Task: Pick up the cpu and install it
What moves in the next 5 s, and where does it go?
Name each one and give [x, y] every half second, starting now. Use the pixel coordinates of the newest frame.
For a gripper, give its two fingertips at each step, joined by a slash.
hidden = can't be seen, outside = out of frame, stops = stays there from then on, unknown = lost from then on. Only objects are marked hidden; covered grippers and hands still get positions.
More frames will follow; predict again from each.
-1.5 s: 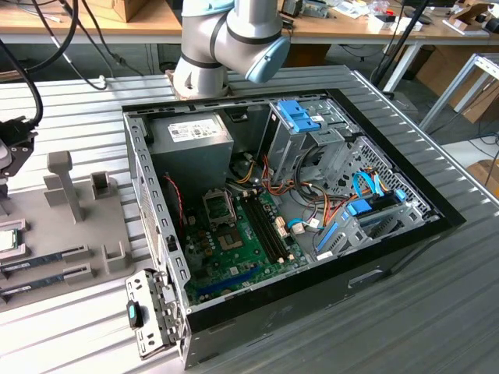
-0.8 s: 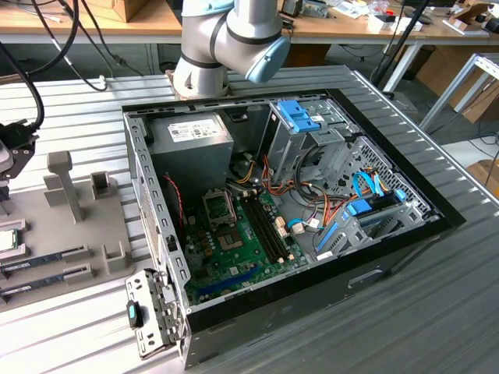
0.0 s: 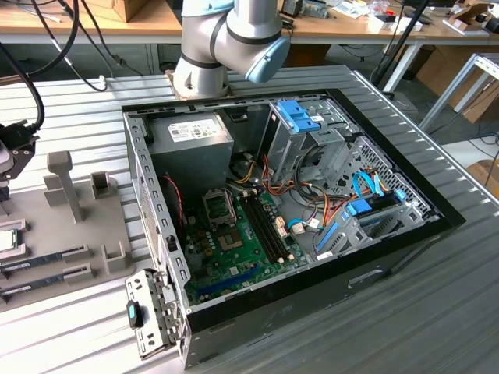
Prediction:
gripper: [3, 196]/[2, 196] [4, 196]/[2, 196] [15, 194]/outside [26, 190]/outside [28, 189]/outside stops

